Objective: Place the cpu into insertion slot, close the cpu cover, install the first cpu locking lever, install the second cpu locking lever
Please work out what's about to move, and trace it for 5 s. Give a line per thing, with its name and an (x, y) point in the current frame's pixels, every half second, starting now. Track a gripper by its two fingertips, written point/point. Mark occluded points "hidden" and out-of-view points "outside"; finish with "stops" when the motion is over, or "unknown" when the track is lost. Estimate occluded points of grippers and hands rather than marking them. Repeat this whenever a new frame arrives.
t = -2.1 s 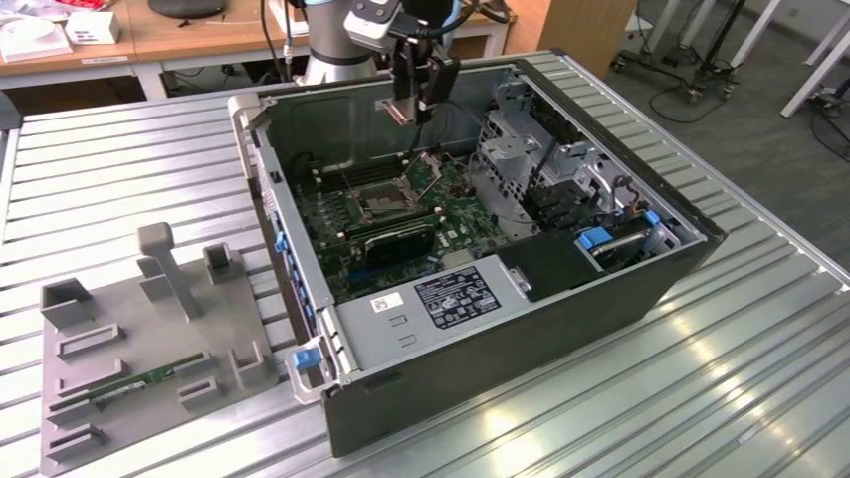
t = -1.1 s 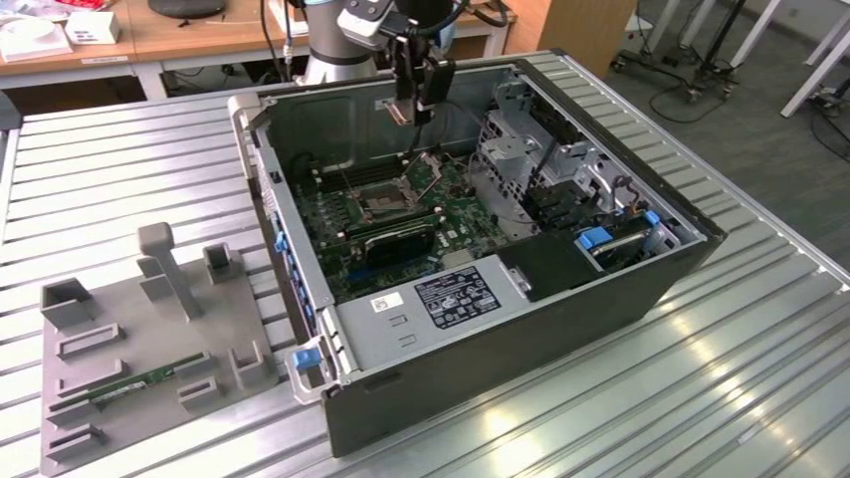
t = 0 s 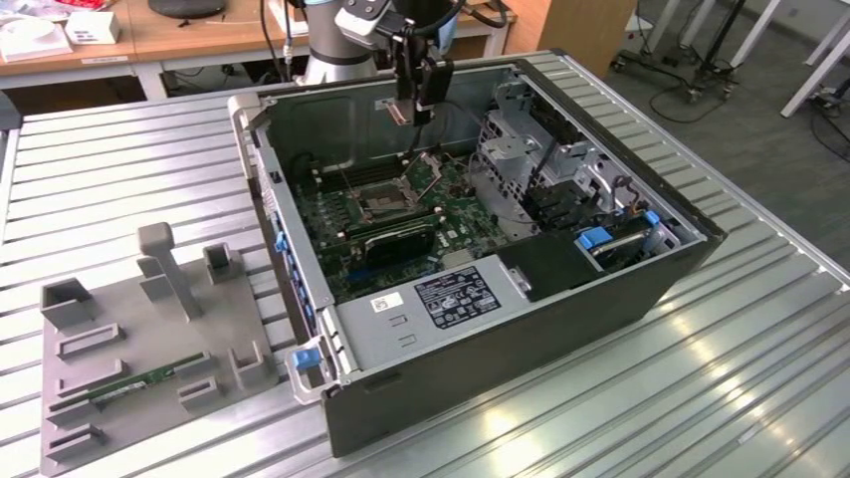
silver CPU chip: (404, 110) (404, 110) (404, 112) (404, 116) (402, 121) (400, 127) (399, 132) (397, 139) (396, 145) (395, 150) (394, 156)
black two-finger gripper: (400, 100)/(417, 125) (400, 100)/(417, 125) (399, 102)/(417, 127) (398, 105)/(416, 130) (397, 110)/(414, 136) (395, 116)/(412, 141) (394, 122)/(411, 147) (393, 128)/(409, 153) (391, 134)/(407, 159) (390, 140)/(406, 164) (389, 146)/(405, 169)

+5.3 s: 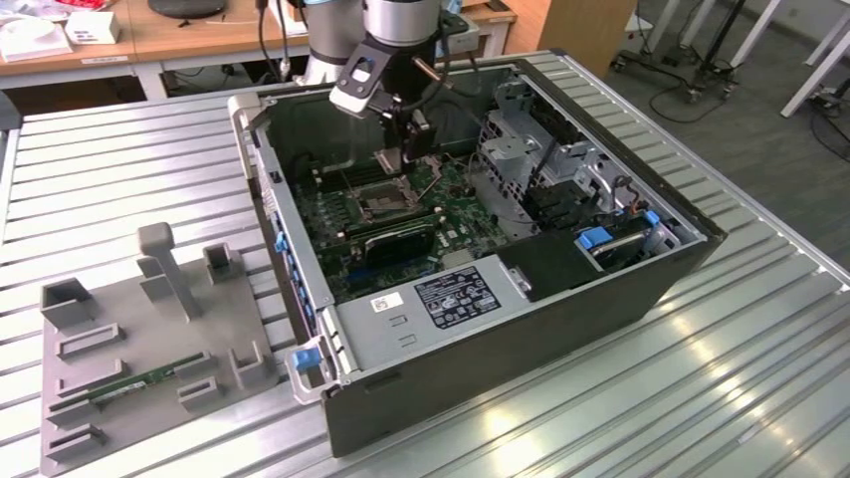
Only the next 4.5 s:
silver CPU chip: (393, 159) (391, 165) (390, 170) (389, 175) (388, 180) (387, 184) (386, 187) (386, 190) stops
black two-finger gripper: (388, 149)/(404, 173) (387, 154)/(402, 178) (386, 160)/(400, 184) (384, 165)/(398, 189) (383, 169)/(397, 192) (383, 174)/(396, 196) (382, 177)/(395, 199) (382, 179)/(394, 202) stops

